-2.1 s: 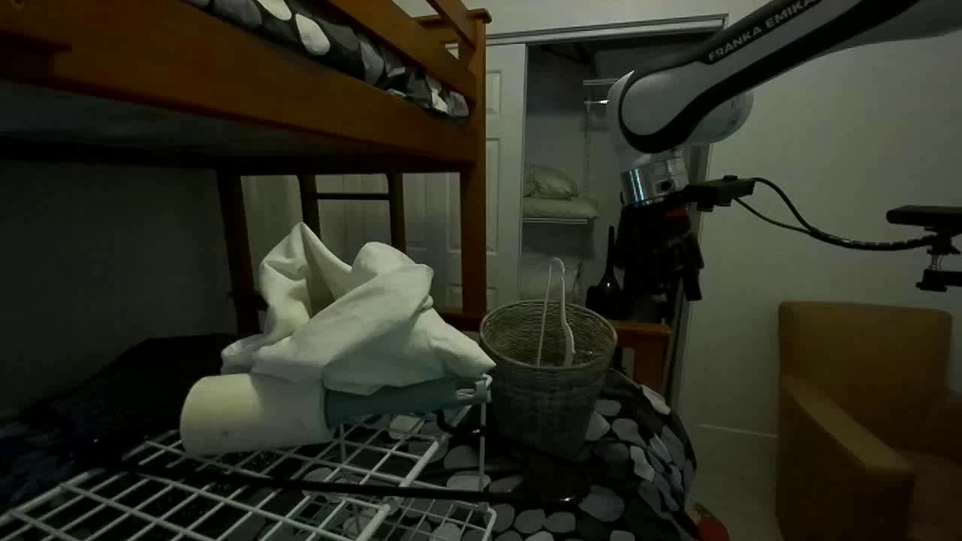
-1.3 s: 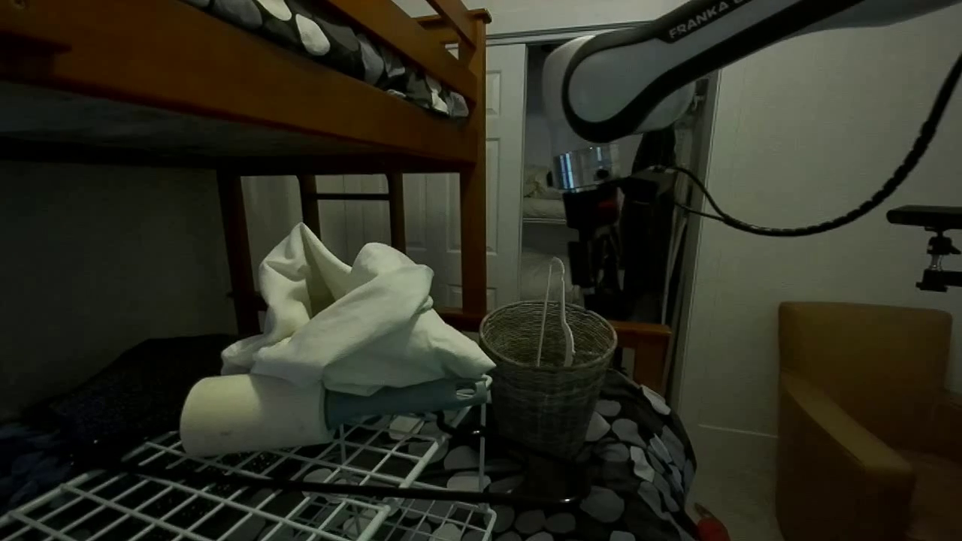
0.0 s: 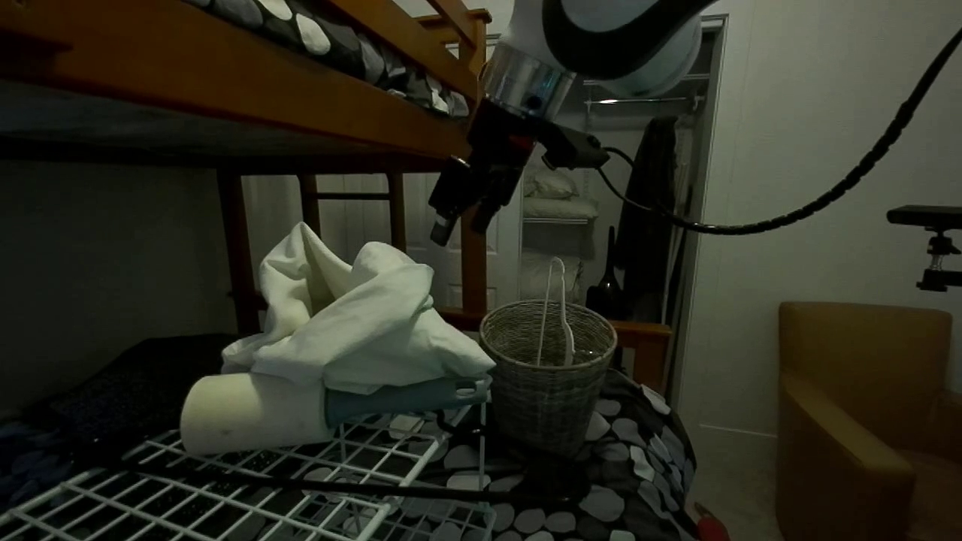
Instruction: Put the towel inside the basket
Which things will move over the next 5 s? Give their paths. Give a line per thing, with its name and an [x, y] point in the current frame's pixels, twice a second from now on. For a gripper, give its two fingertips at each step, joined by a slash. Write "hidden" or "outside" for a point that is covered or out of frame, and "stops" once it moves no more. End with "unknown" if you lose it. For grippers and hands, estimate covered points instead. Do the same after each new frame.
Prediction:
gripper: [476, 233]/[440, 244] [414, 240]/[386, 248] [420, 249]/[387, 257] [445, 217]/[401, 208] [430, 240]/[387, 224] [399, 277]/[357, 272] [385, 287]/[338, 277] [381, 313]/[349, 306] [368, 316]/[367, 316] [389, 281]/[383, 279] [401, 285]/[364, 269]

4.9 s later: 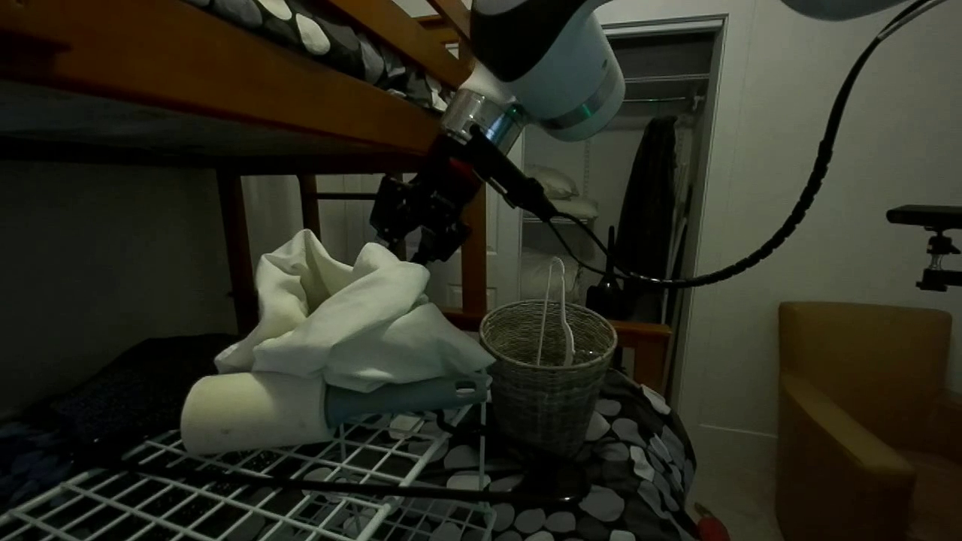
white towel: [350, 320] [349, 323] [347, 326] [344, 329] [344, 326] [350, 316] [367, 304] [508, 284] [591, 278] [633, 236] [615, 212]
gripper: [407, 281]/[377, 271] [390, 319]/[339, 289] [381, 365]/[334, 339] [362, 359]/[345, 350] [352, 335]/[351, 335] [395, 242]/[394, 242] [438, 208]/[437, 208] [557, 134]/[556, 134] [599, 121]/[599, 121] [642, 86]/[642, 86] [624, 77]/[623, 77]

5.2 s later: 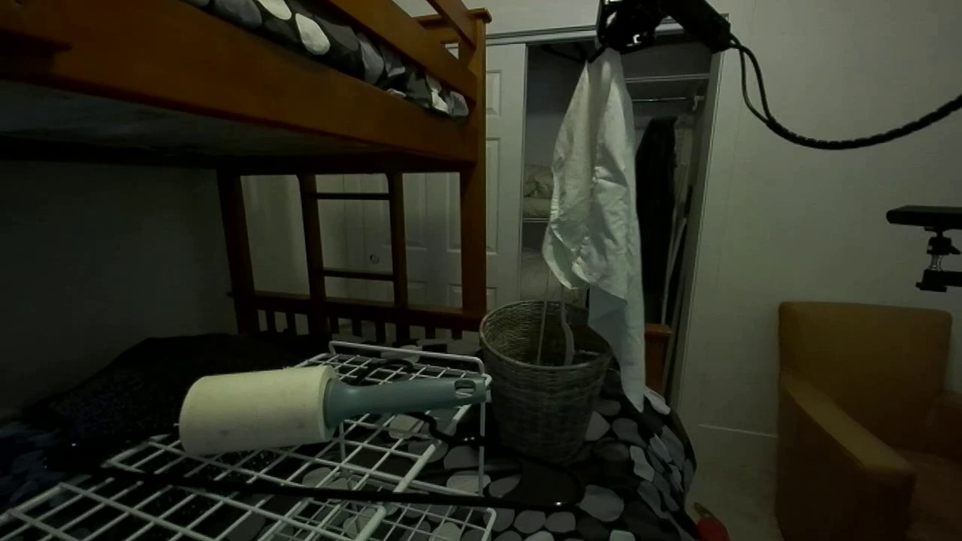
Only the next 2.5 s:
white towel: [598, 210] [547, 205] [512, 248] [504, 288] [519, 317] [525, 333]
gripper: [591, 61]/[590, 61] [553, 53]/[553, 52] [495, 123]/[495, 122] [502, 186]/[501, 186] [545, 248]/[545, 248] [556, 261]/[539, 256]

